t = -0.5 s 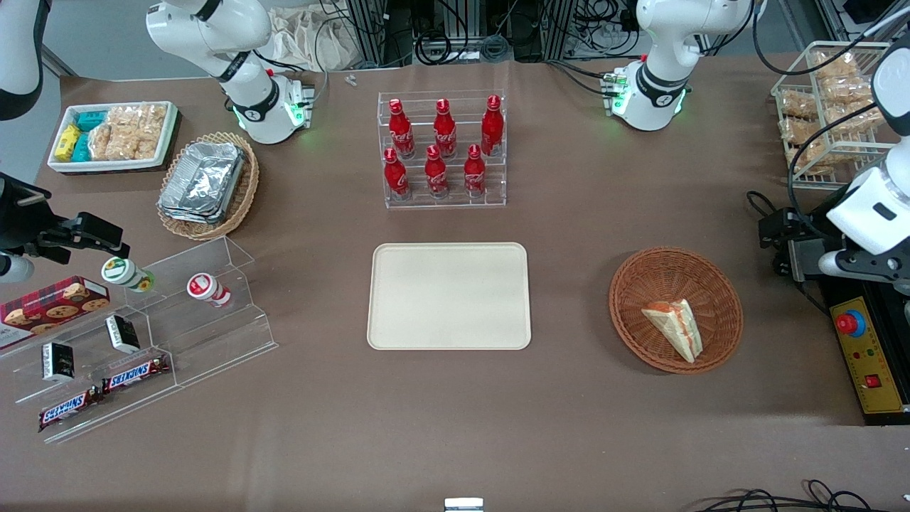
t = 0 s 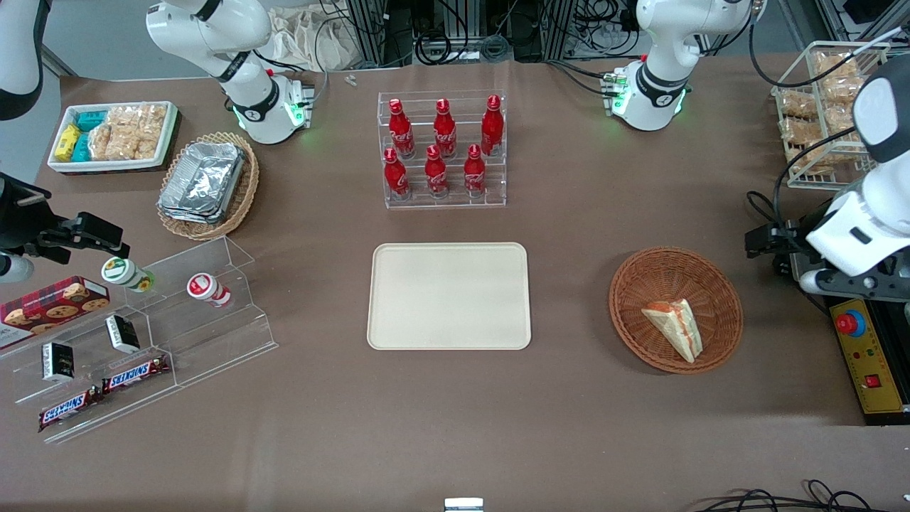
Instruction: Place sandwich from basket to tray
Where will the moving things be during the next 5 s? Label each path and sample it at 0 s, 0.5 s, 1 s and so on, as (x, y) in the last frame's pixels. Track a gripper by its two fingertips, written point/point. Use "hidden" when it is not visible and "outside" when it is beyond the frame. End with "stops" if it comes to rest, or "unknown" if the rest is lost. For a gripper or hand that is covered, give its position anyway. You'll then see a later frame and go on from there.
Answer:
gripper: (748, 260)/(804, 264) (723, 279)/(772, 271) (705, 301)/(740, 276) (690, 312)/(721, 287) (669, 320)/(700, 297) (664, 320)/(695, 298) (688, 319)/(723, 297) (717, 288)/(766, 274) (716, 287)/(768, 278) (677, 329)/(722, 321) (668, 336)/(707, 322)

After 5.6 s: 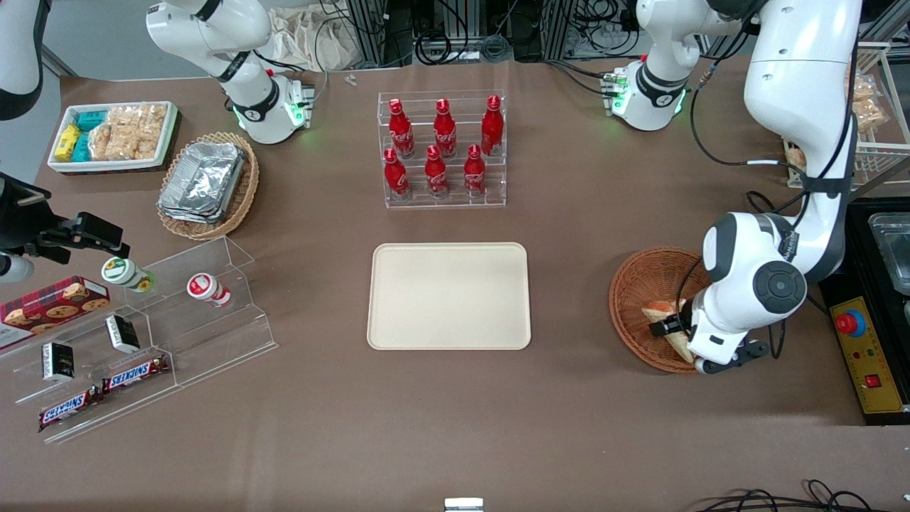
triangular sandwich: (677, 327) (676, 328) (672, 333) (674, 338) (643, 327) (542, 315) (505, 298) (508, 289) stops
gripper: (660, 334)/(697, 320) (655, 337)/(688, 321) (663, 340)/(677, 331) (690, 341)/(696, 336) (647, 333)/(655, 328) (530, 313)/(539, 311) (499, 291)/(507, 290) (502, 285)/(510, 285) (489, 293)/(524, 293) (565, 307)/(610, 296) (657, 262)/(707, 250)

